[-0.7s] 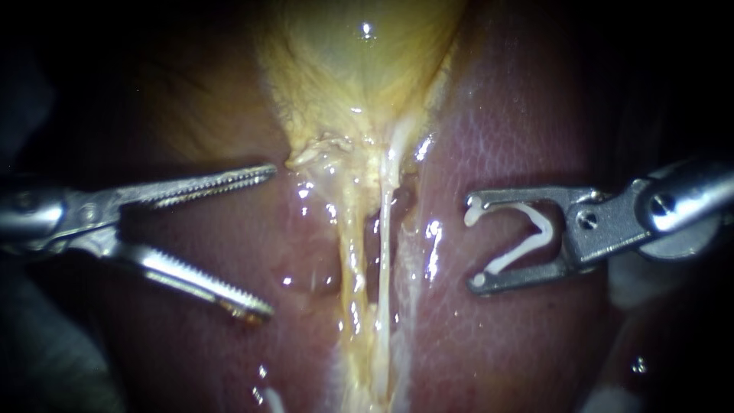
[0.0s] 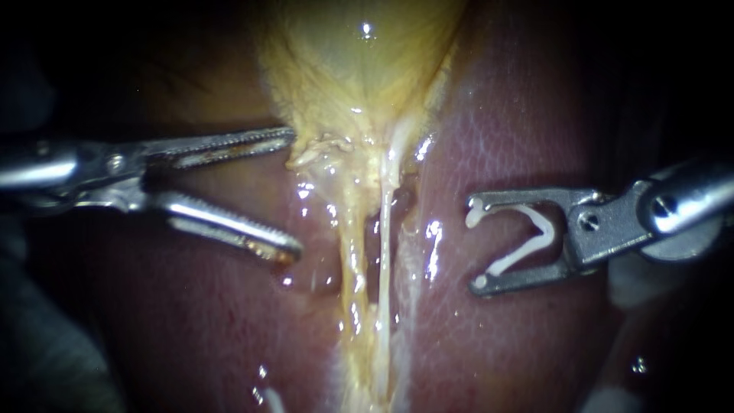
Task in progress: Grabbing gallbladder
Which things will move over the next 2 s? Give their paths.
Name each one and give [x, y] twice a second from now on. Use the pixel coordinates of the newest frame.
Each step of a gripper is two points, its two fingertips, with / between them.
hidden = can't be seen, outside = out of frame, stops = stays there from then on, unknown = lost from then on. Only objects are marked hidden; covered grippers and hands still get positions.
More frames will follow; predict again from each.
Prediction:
yellow-green gallbladder: [361, 71] [361, 71] [361, 71] [361, 70] [352, 60]
left gripper: [292, 135]/[298, 252] [314, 128]/[323, 218] [328, 125]/[334, 177] [327, 120]/[326, 135] [286, 77]/[284, 93]

